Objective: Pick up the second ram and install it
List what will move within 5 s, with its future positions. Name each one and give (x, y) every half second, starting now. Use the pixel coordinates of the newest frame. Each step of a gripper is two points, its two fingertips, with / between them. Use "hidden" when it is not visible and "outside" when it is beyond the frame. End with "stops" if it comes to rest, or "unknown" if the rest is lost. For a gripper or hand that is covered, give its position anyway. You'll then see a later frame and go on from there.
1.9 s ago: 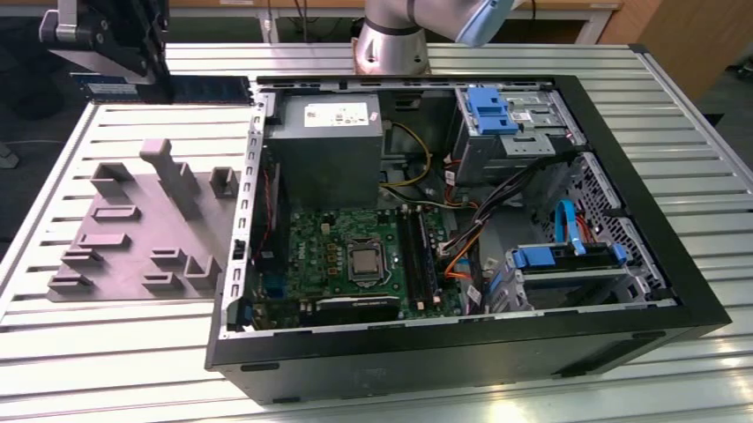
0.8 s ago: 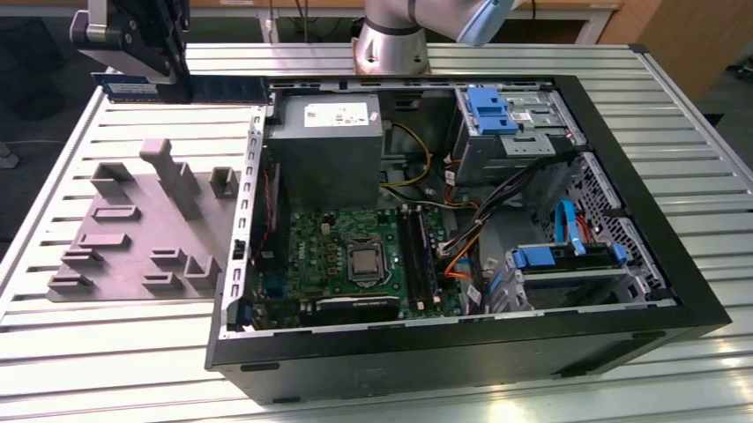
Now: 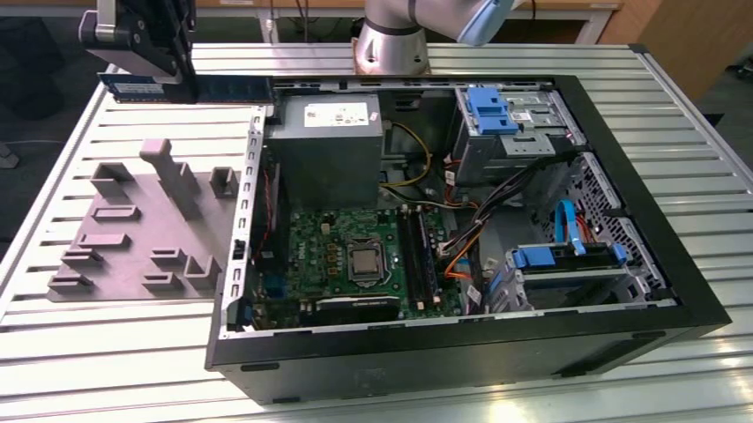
blue RAM stick: (187, 89) (191, 89) (193, 89) (195, 89) (198, 89) (199, 89) (201, 89) (202, 89) (204, 89) (208, 89) (211, 89)
gripper: (189, 102)/(187, 105) (192, 102)/(191, 105) (195, 102)/(193, 105) (196, 101)/(195, 105) (198, 101)/(196, 105) (200, 101)/(199, 105) (202, 101)/(200, 105) (203, 101)/(202, 105) stops

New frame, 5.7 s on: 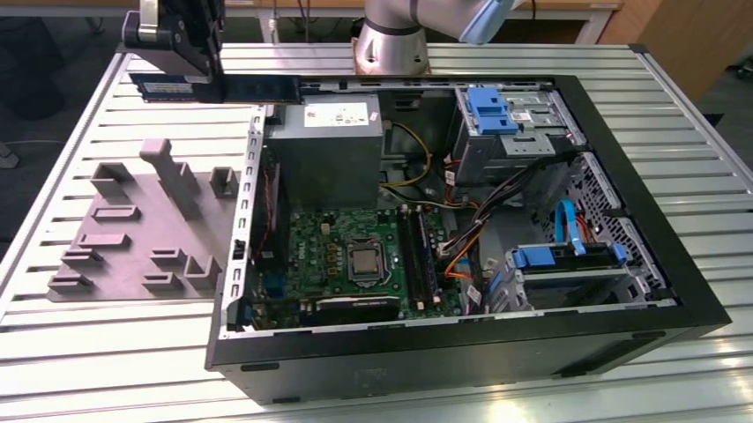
blue RAM stick: (216, 89) (224, 89) (232, 89) (240, 88) (248, 88) (267, 88) (286, 87) (313, 86) (340, 86) (368, 86) (390, 87)
gripper: (216, 101)/(215, 104) (222, 101)/(221, 104) (228, 101)/(227, 104) (236, 101)/(235, 104) (244, 101)/(244, 104) (259, 100)/(258, 104) (280, 100)/(279, 103) (306, 99)/(306, 103) (333, 99)/(333, 102) (359, 98)/(359, 102) (385, 98)/(385, 101)

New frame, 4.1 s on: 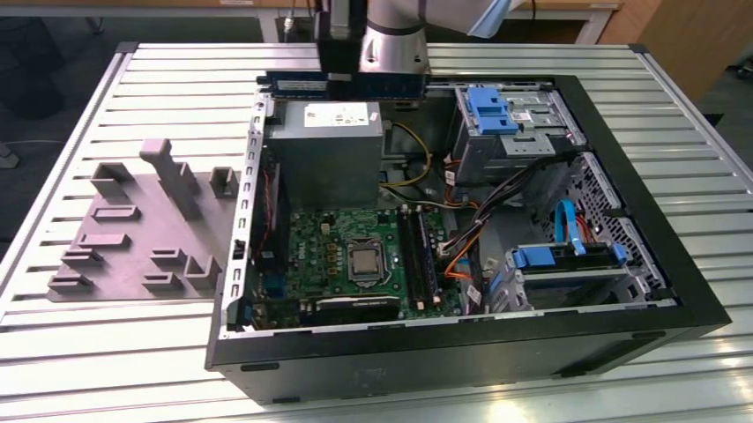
blue RAM stick: (346, 86) (374, 86) (393, 88) (407, 92) (420, 98) (426, 106) (427, 115) stops
gripper: (338, 99)/(338, 102) (365, 98)/(365, 102) (388, 98)/(388, 102) (396, 104)/(396, 107) (410, 109)/(411, 112) (417, 117)/(417, 120) (416, 125)/(417, 128) stops

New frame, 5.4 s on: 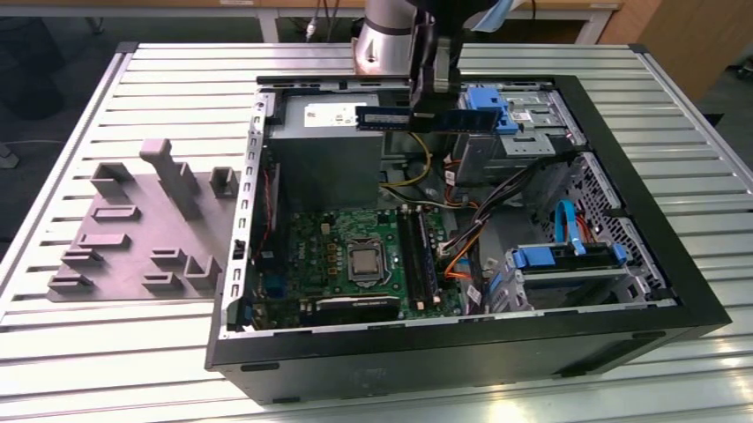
blue RAM stick: (428, 120) (428, 122) (428, 124) (428, 125) (428, 127) (428, 129) (428, 131) (428, 133) (428, 136) stops
gripper: (417, 130)/(417, 133) (418, 131)/(417, 134) (418, 132)/(417, 135) (418, 134)/(417, 136) (419, 135)/(417, 138) (419, 137)/(417, 140) (420, 139)/(417, 141) (420, 141)/(417, 143) (420, 143)/(417, 145) stops

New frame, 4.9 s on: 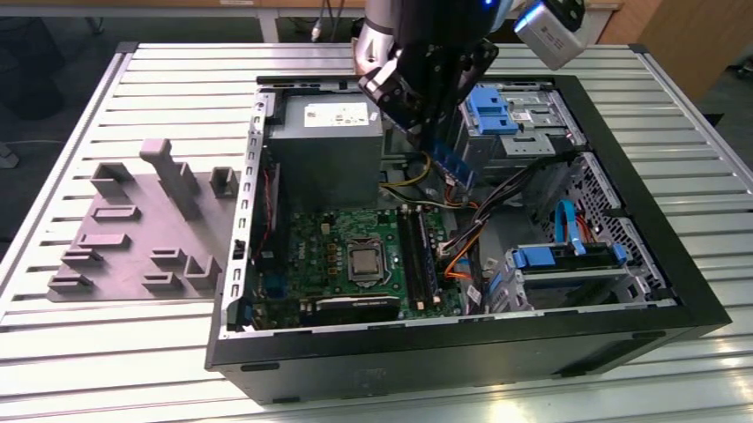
blue RAM stick: (428, 140) (428, 142) (428, 145) (427, 148) (427, 152) (426, 156) (425, 161) (425, 167) (424, 172) (422, 180) (421, 187)
gripper: (421, 146)/(417, 148) (421, 149)/(417, 150) (421, 151)/(417, 152) (421, 153)/(417, 154) (421, 155)/(417, 156) (421, 158)/(417, 158) (421, 160)/(417, 160) (421, 163)/(417, 163) (420, 168)/(416, 168) (419, 174)/(415, 174) (418, 179)/(414, 179)

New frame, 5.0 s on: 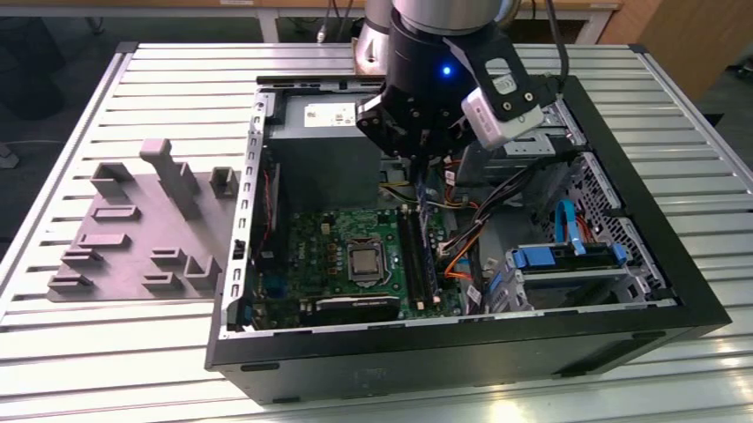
blue RAM stick: (421, 187) (421, 191) (421, 193) (421, 195) (421, 197) (420, 199) (420, 201) (420, 207) (420, 214) (420, 221) (419, 226)
gripper: (418, 179)/(414, 179) (417, 184)/(413, 184) (417, 184)/(413, 184) (417, 184)/(413, 184) (417, 184)/(413, 184) (416, 185)/(413, 185) (416, 190)/(412, 190) (415, 194)/(412, 195) (415, 200)/(412, 200) (415, 205)/(411, 205) (414, 211)/(411, 211)

